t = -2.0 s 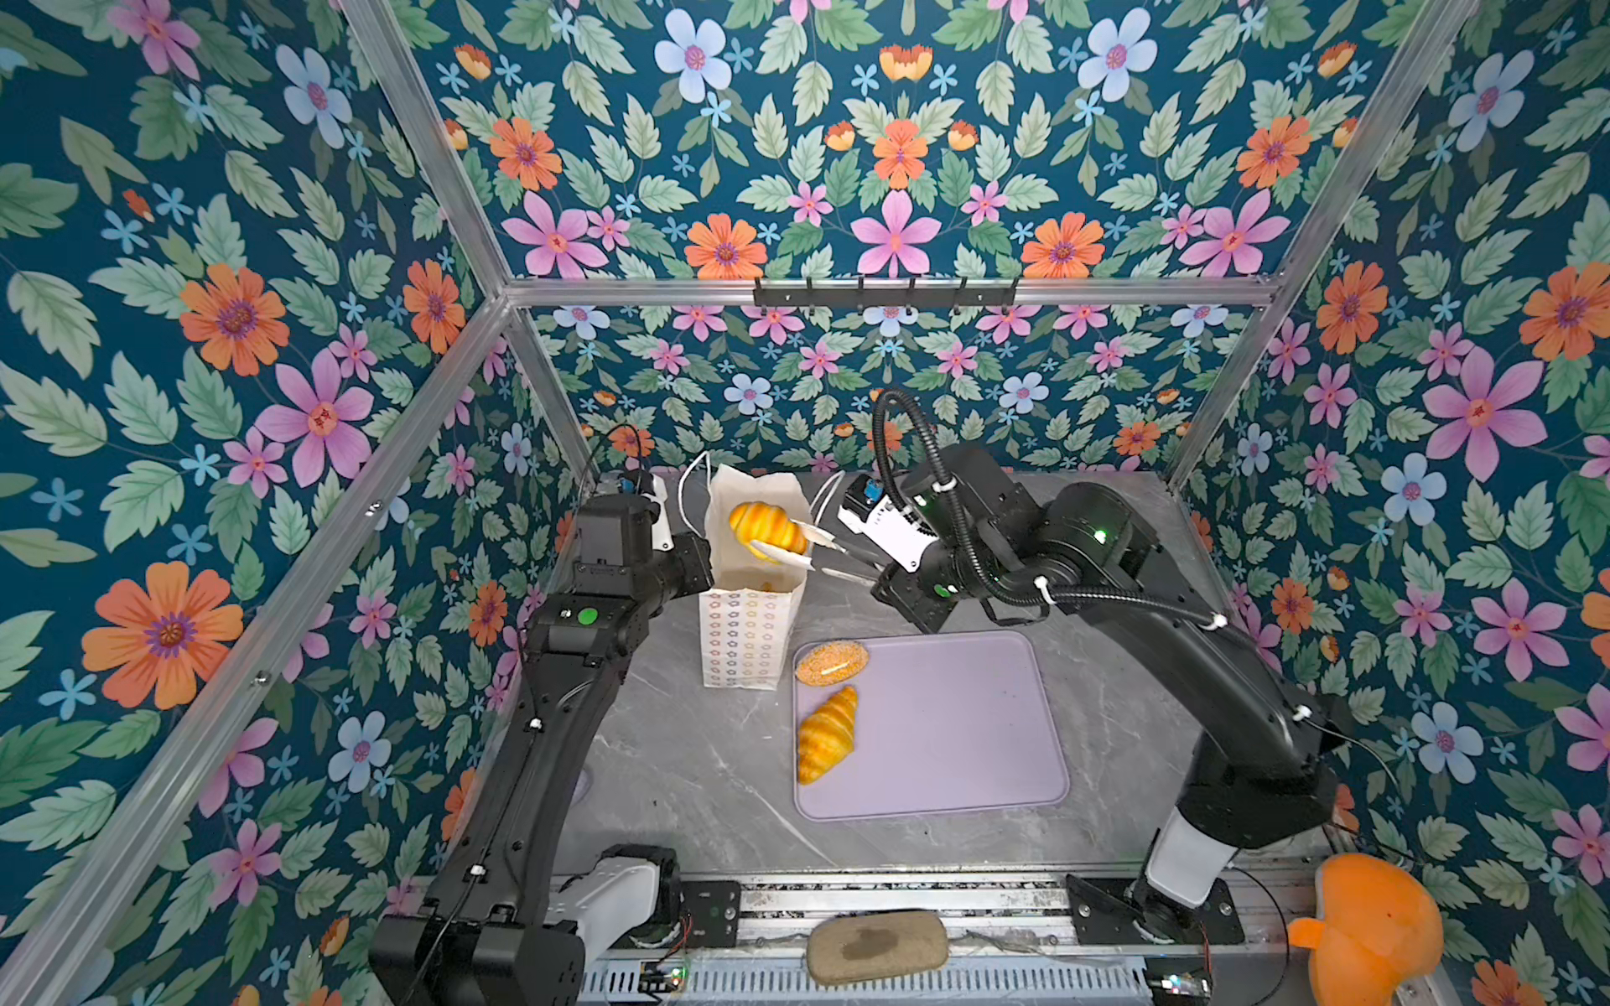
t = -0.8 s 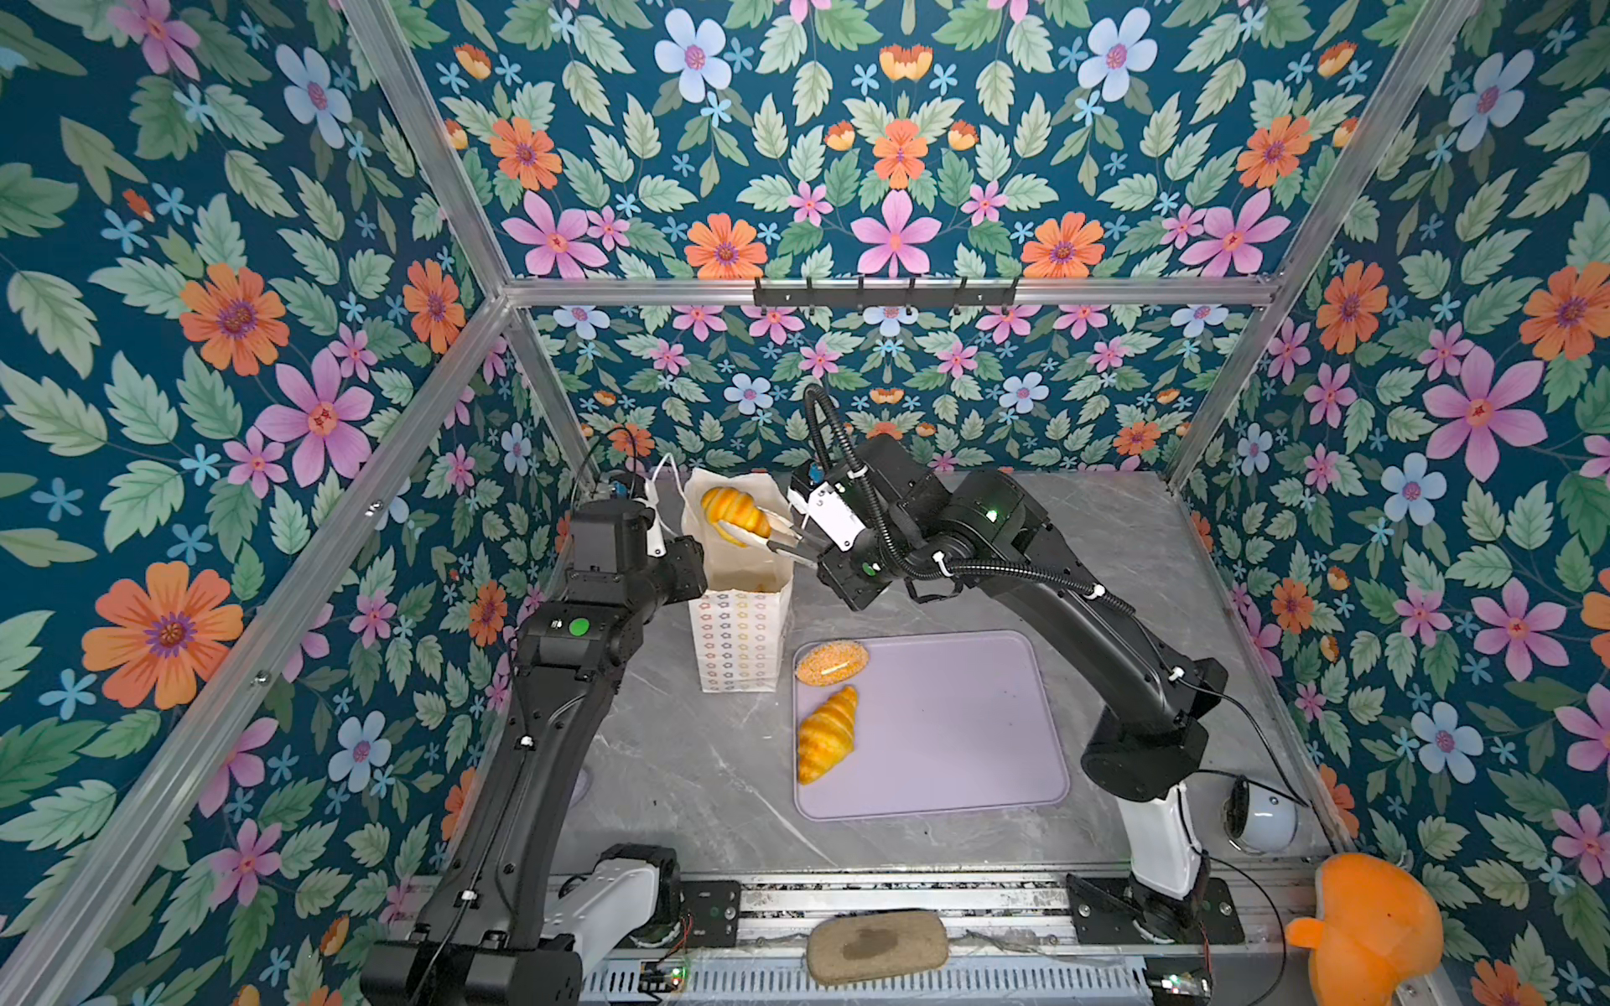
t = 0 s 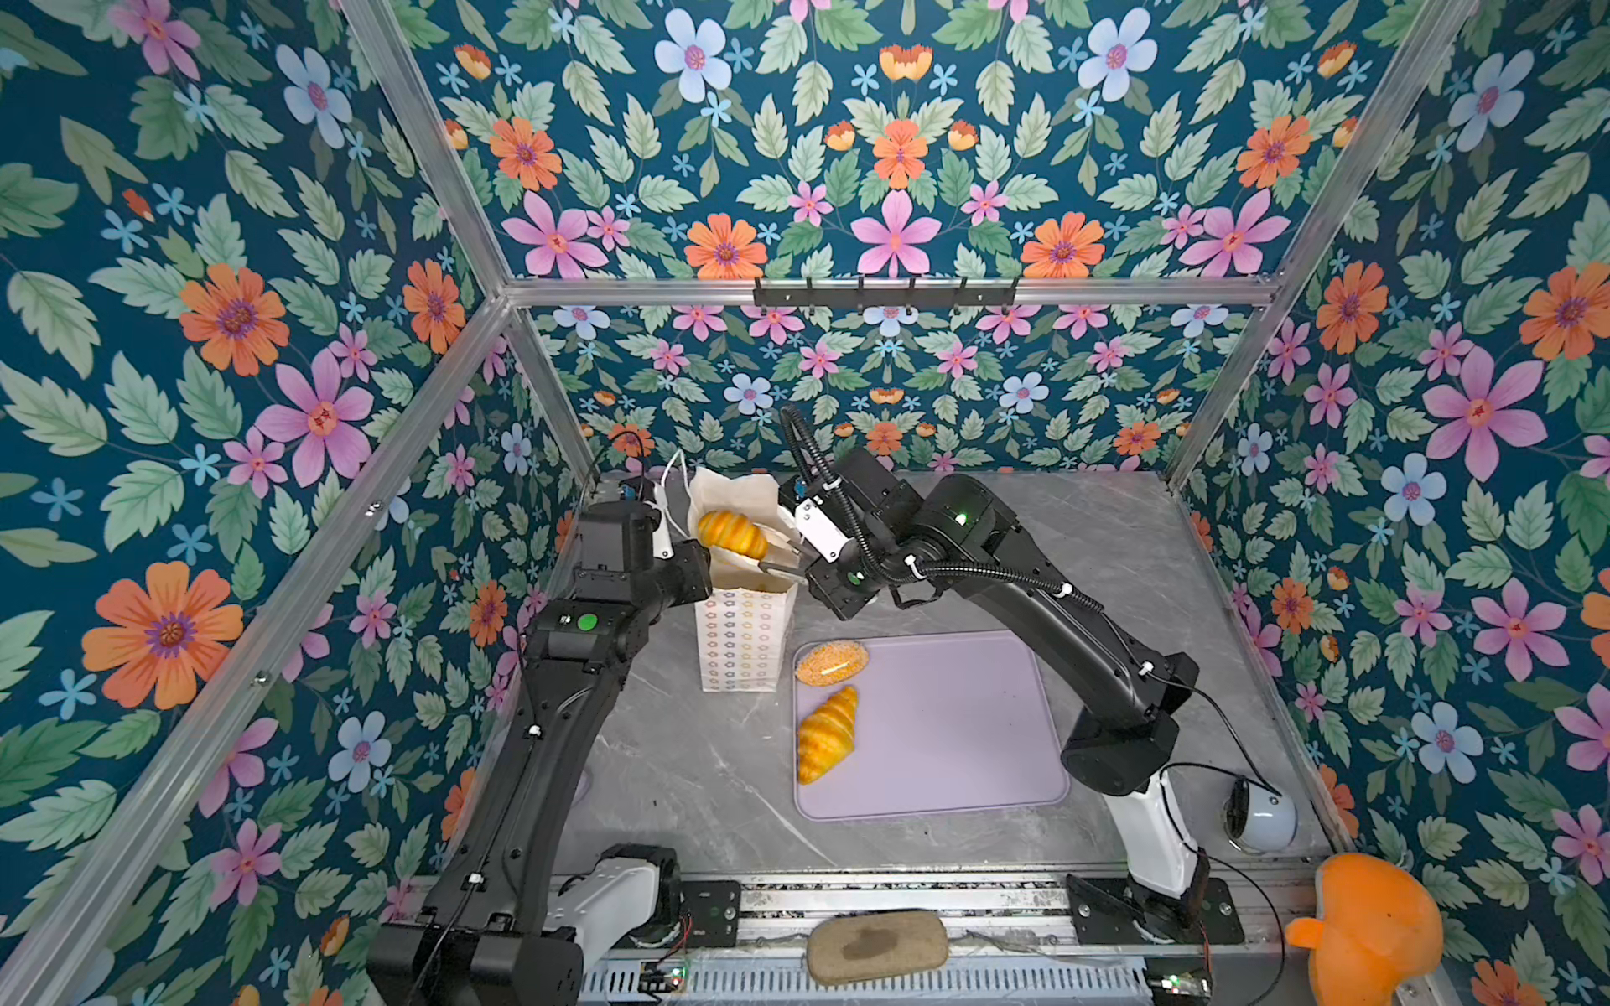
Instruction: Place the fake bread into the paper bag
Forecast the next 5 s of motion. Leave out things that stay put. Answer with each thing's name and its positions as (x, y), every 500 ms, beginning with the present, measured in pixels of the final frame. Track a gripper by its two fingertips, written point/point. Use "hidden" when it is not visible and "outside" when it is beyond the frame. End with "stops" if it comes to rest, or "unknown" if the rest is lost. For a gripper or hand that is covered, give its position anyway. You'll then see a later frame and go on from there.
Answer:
small striped yellow bread roll: (732, 533) (727, 579) stops
robot's right gripper: (814, 590)/(833, 573) (810, 589)/(833, 568) (835, 594)/(857, 568) (914, 637)/(933, 610) (964, 682)/(982, 660) (962, 711)/(977, 691) (943, 693)/(954, 671) (939, 656)/(945, 635) stops

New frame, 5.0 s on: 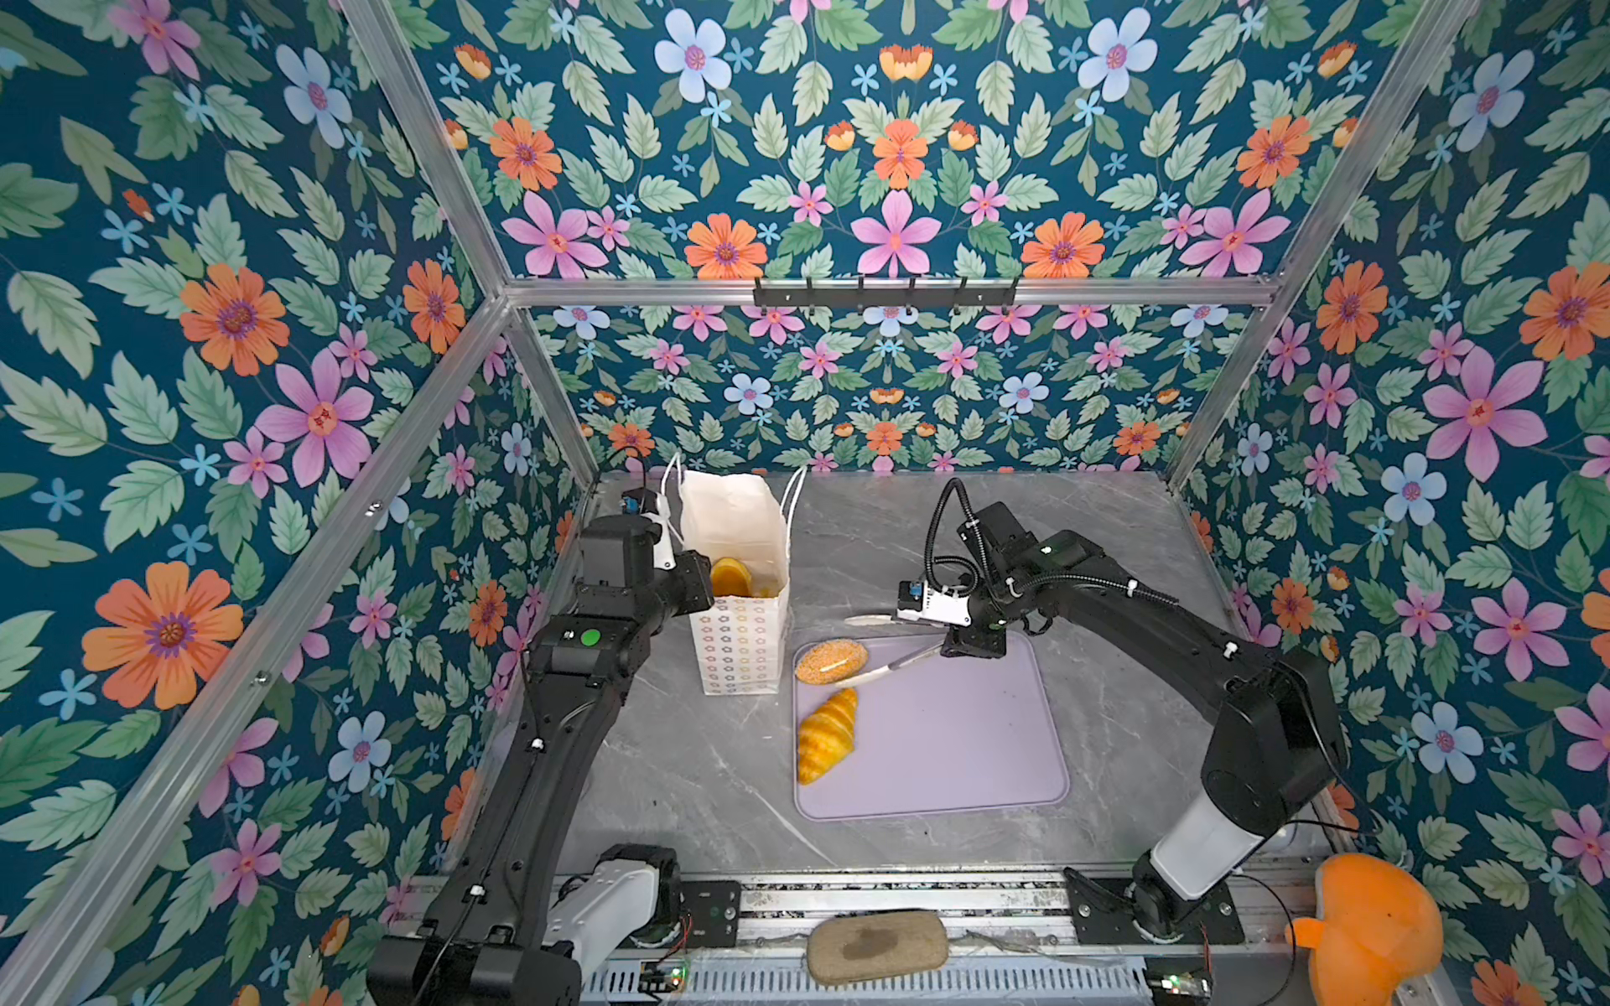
oval sesame bun: (830, 661) (830, 661) (830, 661) (830, 661) (830, 661) (830, 661) (830, 649) (832, 589) (833, 528) (795, 500) (766, 469)
robot's right gripper: (945, 654)/(946, 626) (937, 651)/(937, 626) (936, 658)/(935, 635) (936, 646)/(936, 622) (936, 649)/(936, 624) (932, 654)/(931, 630) (930, 654)/(930, 635) (938, 626)/(940, 606) (944, 582)/(953, 562) (927, 573)/(940, 551) (874, 547)/(891, 528)

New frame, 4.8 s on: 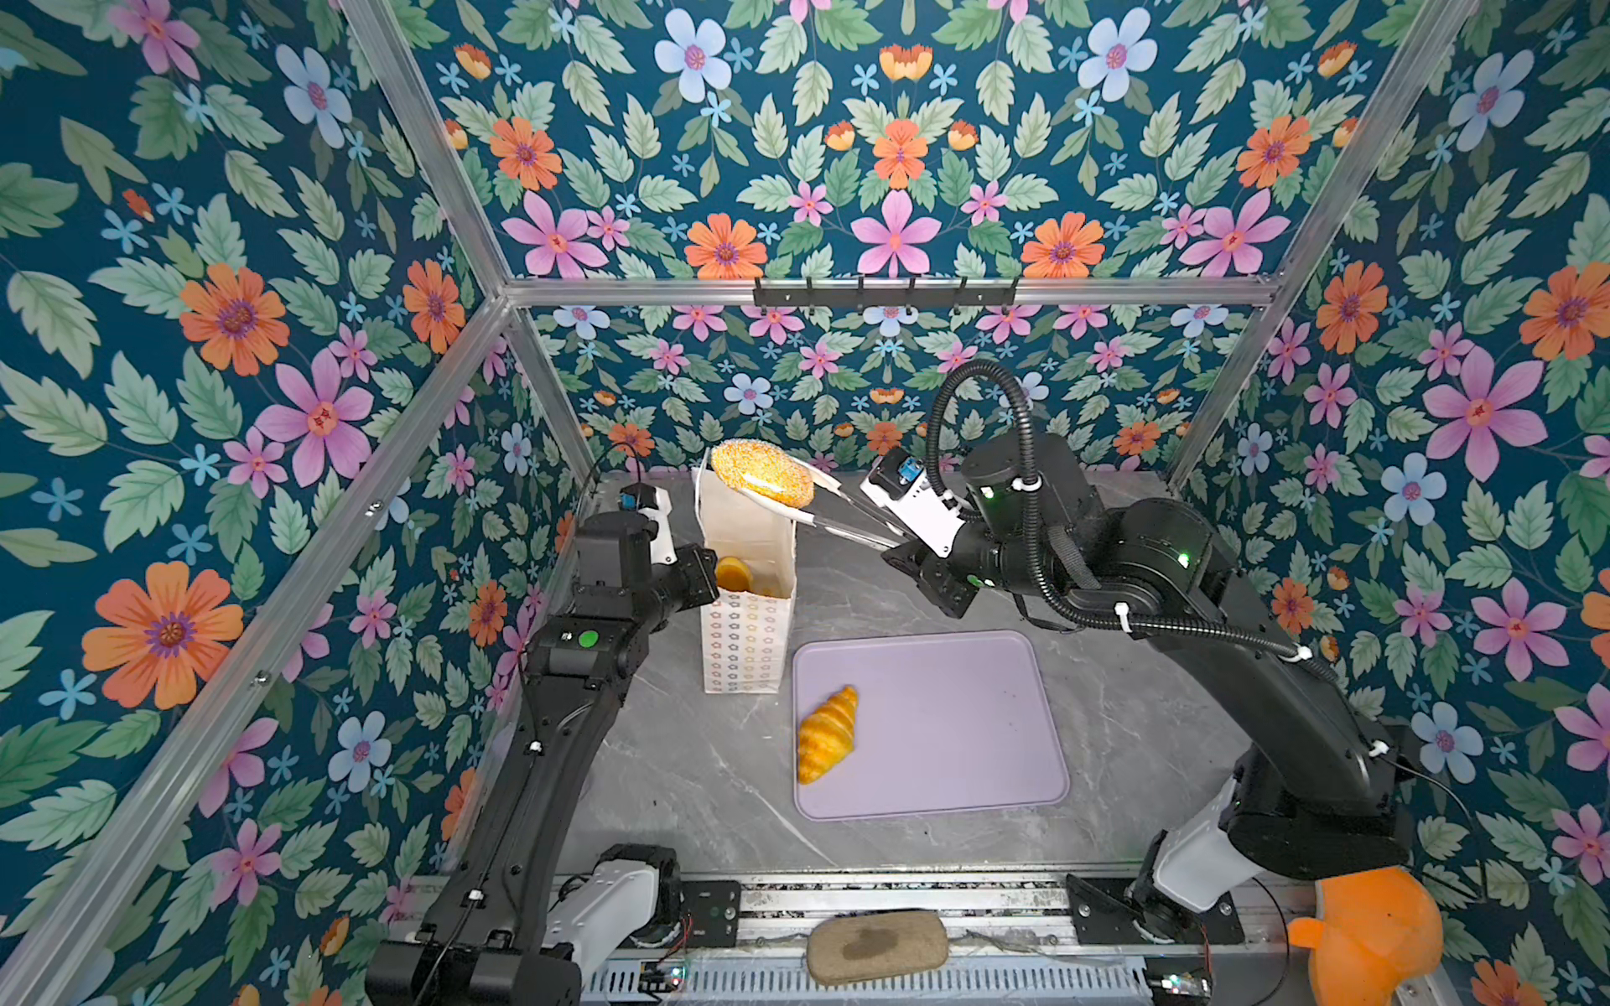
oval sesame bun: (762, 473) (772, 463) (777, 446) (755, 485) (742, 478) (744, 490) (760, 500) (767, 513) (782, 518) (789, 523) (776, 511)
robot's left gripper: (703, 558)/(713, 555) (703, 557)/(712, 554) (703, 558)/(710, 555) (703, 560)/(710, 558) (704, 559)/(711, 557) (705, 558)/(712, 556) (704, 558)/(711, 556) (703, 558)/(710, 556) (702, 559)/(705, 558) (690, 557)/(712, 550) (671, 543)/(710, 538)
robot's right gripper: (888, 553)/(903, 532) (862, 545)/(880, 529) (867, 541)/(888, 526) (841, 571)/(862, 558) (823, 573)/(844, 560) (807, 589)/(828, 576) (821, 588)/(842, 576) (825, 599)/(846, 587) (843, 601)/(865, 589) (851, 607)/(872, 595) (841, 598)/(863, 586)

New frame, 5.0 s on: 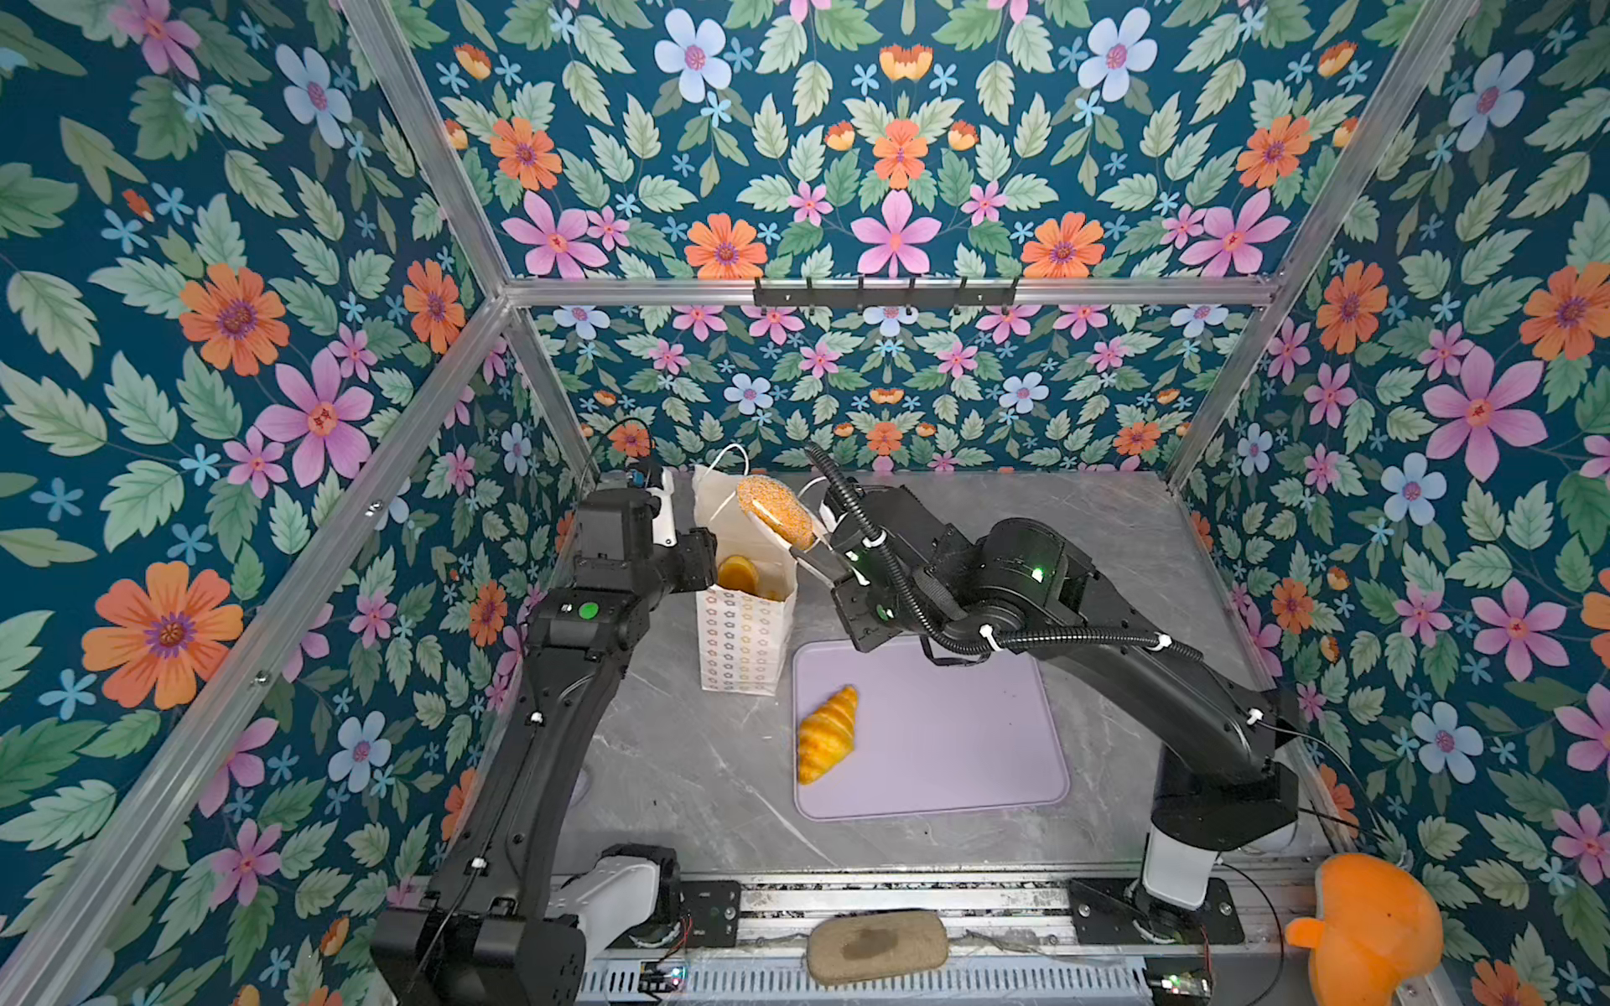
oval sesame bun: (775, 511) (772, 511) (763, 506) (759, 524) (755, 537) (752, 541) (742, 561) stops
robot's left gripper: (673, 543)/(712, 539) (689, 539)/(697, 538) (700, 533)/(702, 532) stops
robot's right gripper: (841, 598)/(862, 586) (839, 596)/(861, 584) (835, 594)/(856, 582) (817, 595)/(838, 584) (811, 606)/(831, 595) (809, 610)/(832, 597) (809, 601)/(834, 585) (854, 640)/(874, 622) (905, 745)/(920, 731) (880, 780)/(894, 771) (864, 800)/(876, 792)

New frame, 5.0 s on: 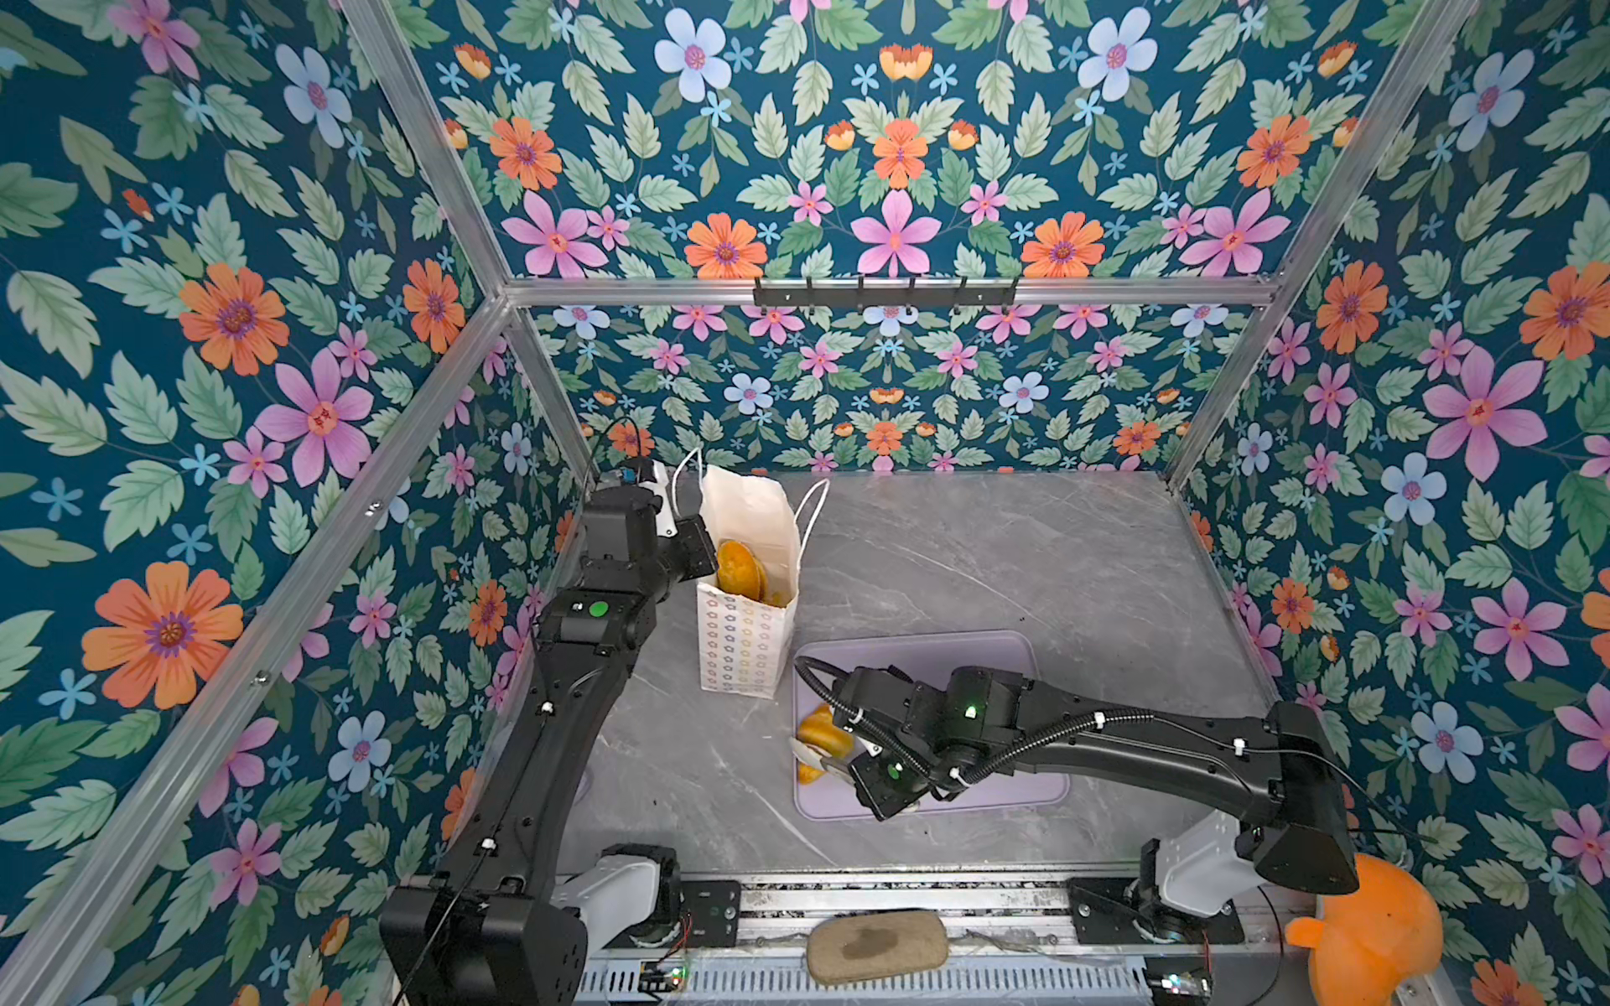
long yellow croissant: (825, 734) (857, 719) (906, 692) (915, 685) (916, 684) (916, 684) (912, 678) (882, 614) (827, 552) (790, 519) (787, 531)
robot's right gripper: (863, 799)/(875, 791) (890, 804)/(902, 795) (957, 766)/(970, 760) (964, 747)/(990, 736) (952, 739)/(983, 727) (944, 745)/(971, 735) (944, 743)/(965, 736) (935, 689)/(956, 680) (901, 620)/(921, 609) (861, 589)/(881, 576) (872, 603)/(892, 590)

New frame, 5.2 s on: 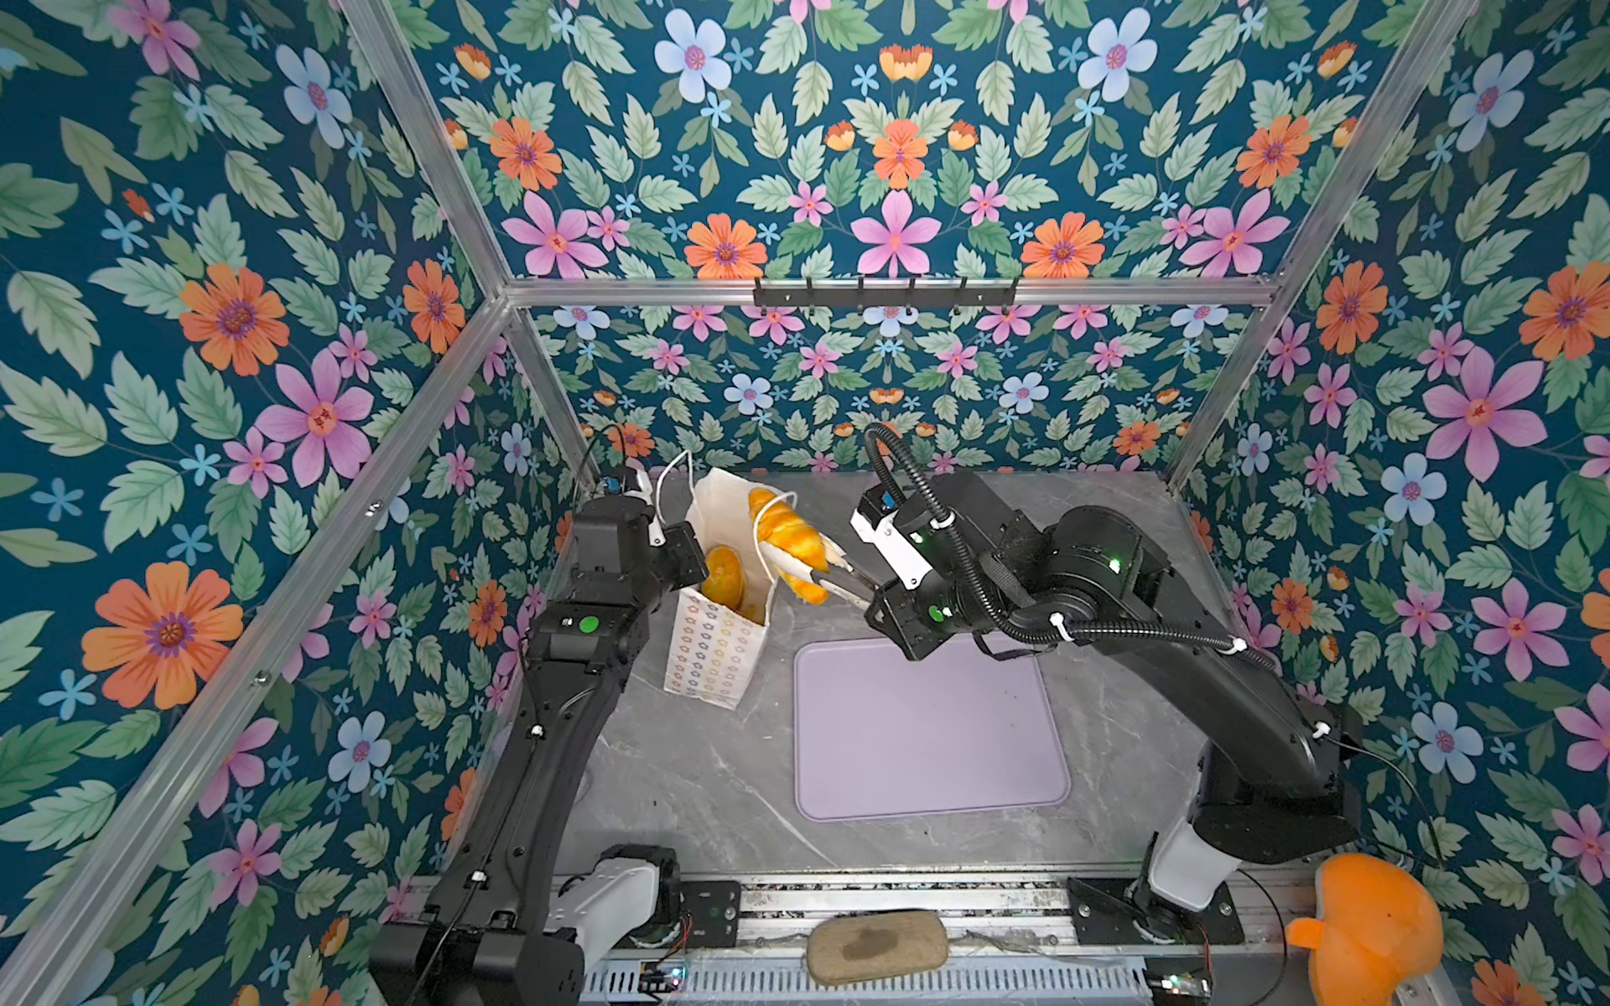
long yellow croissant: (790, 543) (804, 539) (808, 488) (724, 493) (747, 511) (755, 548) (745, 566) stops
white paper bag: (722, 589) (724, 591) (729, 591) (737, 589) (737, 589) (737, 589) (737, 589) (739, 589) (745, 586) (757, 581) (762, 571)
robot's right gripper: (871, 617)/(890, 604) (914, 650)/(933, 637) (897, 583)/(917, 570) (807, 572)/(826, 561) (810, 588)/(830, 578) (811, 614)/(830, 604) (801, 626)/(822, 615) (798, 615)/(824, 599) (804, 606)/(829, 589) (849, 593)/(873, 574) (921, 591)/(946, 574)

